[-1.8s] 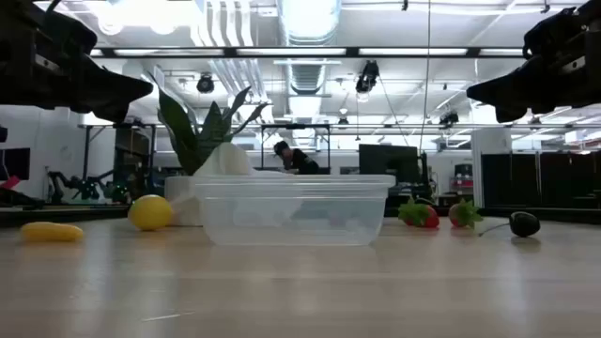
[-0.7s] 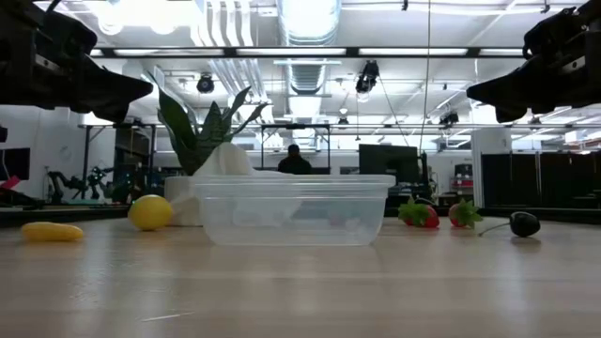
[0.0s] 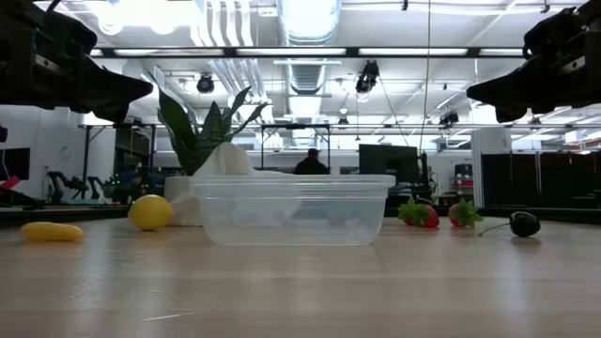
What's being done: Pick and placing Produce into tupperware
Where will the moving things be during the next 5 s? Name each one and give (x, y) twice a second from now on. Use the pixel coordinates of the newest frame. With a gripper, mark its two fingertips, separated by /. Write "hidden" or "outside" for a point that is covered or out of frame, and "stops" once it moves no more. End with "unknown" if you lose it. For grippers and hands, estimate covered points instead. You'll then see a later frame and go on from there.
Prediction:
robot's right gripper: (467, 94)/(467, 94) (467, 94)/(467, 94) (467, 94)/(467, 94) (467, 94)/(467, 94) (467, 93)/(467, 93) (466, 83)/(466, 83) (461, 86)/(461, 86) (449, 60)/(443, 67) (444, 94)/(435, 100) (462, 132)/(451, 137) (483, 173)/(472, 177)

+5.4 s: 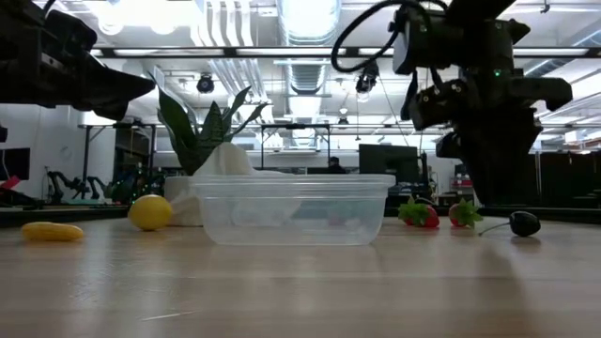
dark cherry with stem: (523, 224) (523, 224) (523, 224) (523, 224) (523, 224) (523, 224) (518, 221) (511, 217) (478, 190) (413, 141) (368, 124)
robot's left gripper: (149, 92)/(149, 92) (150, 97)/(150, 97) (151, 105)/(151, 105) stops
robot's right gripper: (497, 201)/(486, 204) (501, 218)/(491, 220) (489, 218)/(479, 221) (485, 219)/(475, 222) (494, 227)/(483, 229) (497, 230)/(486, 231) (495, 231)/(492, 231) (494, 231)/(494, 231) (456, 197)/(456, 197) (381, 130)/(381, 131) (338, 110)/(338, 110)

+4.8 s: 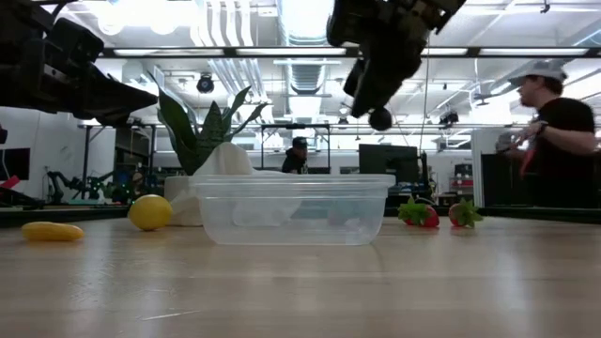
dark cherry with stem: (379, 118) (354, 130) (348, 146) (345, 173) (340, 198) (342, 204) (343, 210) (345, 216) (346, 222) stops
robot's right gripper: (354, 113)/(354, 114) (330, 121)/(330, 121) (324, 136)/(324, 136) (322, 165)/(322, 165) (314, 186)/(314, 186) (319, 193)/(319, 193) (320, 194)/(320, 194) (326, 198)/(325, 198) (327, 174)/(322, 174) (380, 124)/(378, 125) (444, 159)/(445, 159)

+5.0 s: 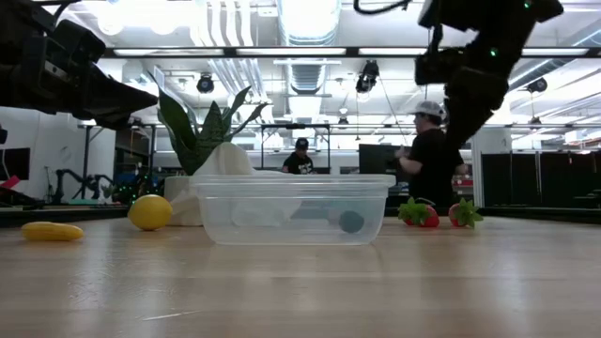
robot's right gripper: (444, 159)/(445, 159) (460, 190)/(465, 187) (472, 197)/(475, 191) (471, 197)/(474, 192) (469, 197)/(473, 193) (468, 207)/(473, 203) (472, 211)/(477, 207) (473, 216)/(478, 212) (476, 216)/(477, 215) (479, 216)/(479, 216) (451, 185)/(452, 185)

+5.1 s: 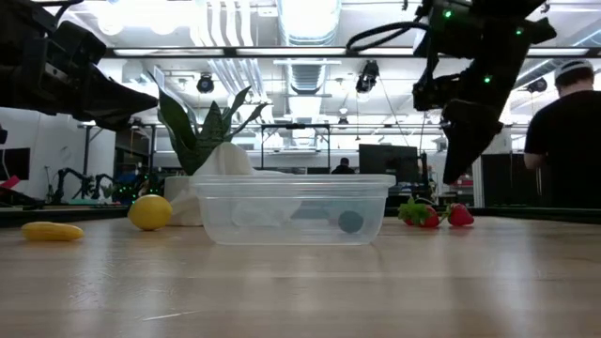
robot's right gripper: (446, 183)/(448, 182) (447, 192)/(443, 187) (454, 202)/(447, 196) (453, 207)/(446, 201) (451, 208)/(445, 203) (452, 212)/(446, 207) (449, 210)/(445, 206) (449, 209)/(448, 209) (447, 207)/(447, 207) (439, 197)/(439, 197) (436, 199)/(433, 195)

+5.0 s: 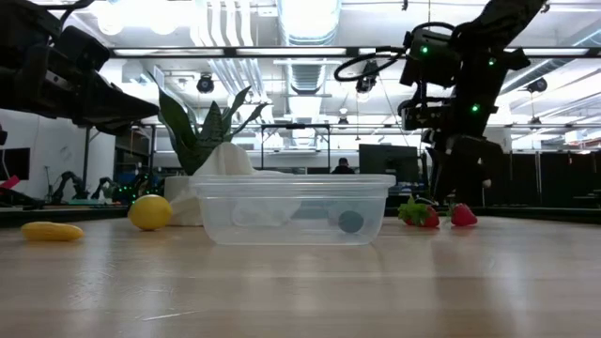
red strawberry with leaves: (461, 215) (461, 215) (461, 215) (459, 211) (450, 192) (441, 174) (397, 154) (348, 139) (345, 175) (334, 196) (313, 220)
robot's right gripper: (436, 199)/(433, 195) (440, 205)/(435, 201) (446, 217)/(441, 212) (441, 220)/(437, 216) (445, 220)/(445, 220) (430, 189)/(430, 189) (361, 99)/(361, 99) (319, 136)/(319, 136) (317, 174)/(317, 174) (315, 176)/(315, 177) (313, 164)/(311, 167)

